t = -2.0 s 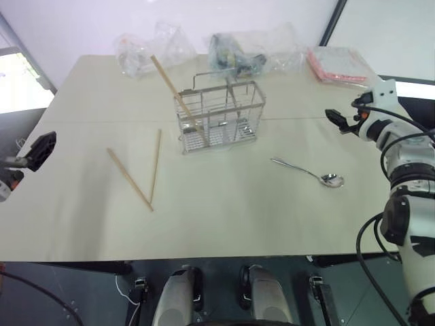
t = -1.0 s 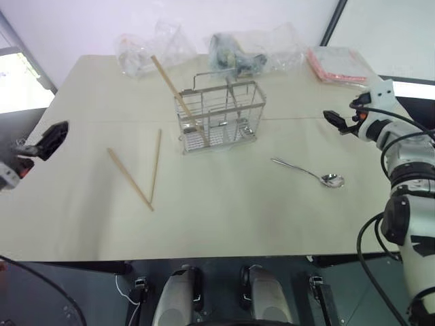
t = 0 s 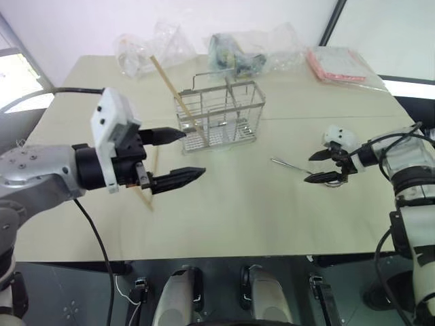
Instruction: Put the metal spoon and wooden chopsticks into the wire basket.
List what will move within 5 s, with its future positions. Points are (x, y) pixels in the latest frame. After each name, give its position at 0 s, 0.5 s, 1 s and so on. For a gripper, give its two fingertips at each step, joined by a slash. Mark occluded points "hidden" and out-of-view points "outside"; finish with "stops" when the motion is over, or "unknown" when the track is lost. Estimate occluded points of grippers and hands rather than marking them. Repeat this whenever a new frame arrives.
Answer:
metal spoon: (310, 172) (308, 158) (306, 142) (287, 93) (253, 44) (248, 62) (250, 83) (251, 103) (254, 103) (257, 104) (260, 104)
left gripper: (206, 170)/(186, 134) (202, 155)/(180, 122) (196, 137)/(172, 106) (190, 120)/(165, 89) (190, 111)/(163, 79) (165, 114)/(134, 89) (134, 118)/(98, 102) (102, 122)/(63, 114) (110, 132)/(80, 126) (115, 142)/(97, 138) (121, 151)/(114, 149)
right gripper: (304, 180)/(308, 160) (300, 163)/(304, 149) (298, 143)/(300, 137) (281, 92)/(282, 89) (249, 44)/(252, 41) (253, 63)/(255, 54) (264, 84)/(266, 67) (276, 105)/(277, 80) (272, 129)/(271, 103) (271, 137)/(271, 111) (271, 145)/(272, 120)

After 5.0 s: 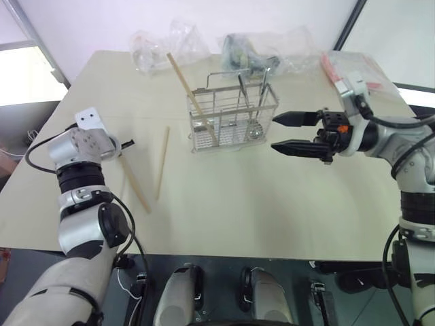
wooden chopstick: (133, 179) (67, 140) (146, 19) (187, 39) (198, 70) (205, 88) (207, 88) stops
wooden chopstick: (162, 162) (162, 162) (162, 162) (162, 162) (162, 162) (163, 162) (163, 162) (164, 162) (138, 102) (104, 27) (187, 21)
left gripper: (121, 151)/(114, 149) (43, 105)/(38, 105) outside outside outside outside outside (173, 141)/(156, 139) outside outside outside
right gripper: (271, 145)/(272, 120) (272, 143)/(274, 118) (279, 126)/(285, 103) (288, 126)/(298, 105) (291, 122)/(301, 101) (292, 119)/(303, 100) (288, 120)/(299, 101) (285, 122)/(295, 103) (285, 121)/(296, 102) (285, 119)/(296, 100) (288, 118)/(299, 100)

